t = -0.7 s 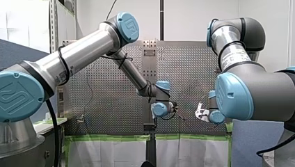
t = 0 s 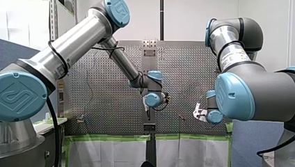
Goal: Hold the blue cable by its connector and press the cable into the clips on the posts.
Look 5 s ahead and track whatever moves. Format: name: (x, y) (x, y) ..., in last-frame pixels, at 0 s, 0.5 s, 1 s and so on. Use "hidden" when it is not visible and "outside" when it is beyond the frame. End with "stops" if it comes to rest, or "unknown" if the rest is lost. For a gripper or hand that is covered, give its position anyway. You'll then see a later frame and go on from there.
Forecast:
robot's left gripper: (166, 97) (165, 90) (162, 83) (156, 73) (151, 83) (143, 103) (141, 107) stops
robot's right gripper: (206, 117) (205, 117) (207, 117) (206, 111) (208, 100) (206, 91) stops

